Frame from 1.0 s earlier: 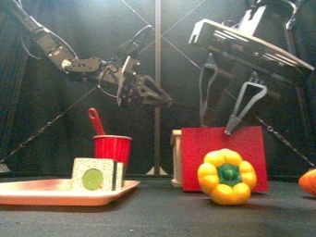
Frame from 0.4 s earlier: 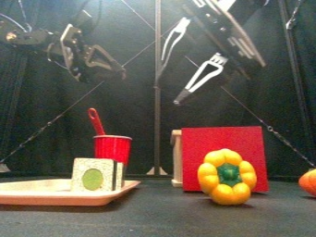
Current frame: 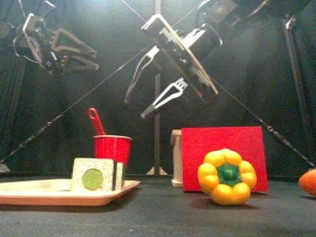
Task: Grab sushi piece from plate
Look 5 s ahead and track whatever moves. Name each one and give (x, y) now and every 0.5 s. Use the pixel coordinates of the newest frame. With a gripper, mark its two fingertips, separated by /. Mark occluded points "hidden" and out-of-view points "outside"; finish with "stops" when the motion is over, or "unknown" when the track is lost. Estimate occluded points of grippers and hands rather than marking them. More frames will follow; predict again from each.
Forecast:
left gripper: (96, 53)/(98, 67) (91, 56)/(93, 70) (91, 56)/(92, 71) (89, 58)/(91, 73) (86, 62)/(88, 76) (83, 69)/(85, 82) (78, 68)/(79, 81) stops
right gripper: (125, 102)/(142, 117) (113, 103)/(129, 118) (126, 99)/(142, 109) (126, 104)/(144, 109) (114, 131)/(133, 136) (108, 146)/(127, 149) (106, 155)/(124, 156) (105, 160)/(125, 162) (103, 164)/(125, 167) (103, 169)/(129, 173) (107, 177)/(128, 180)

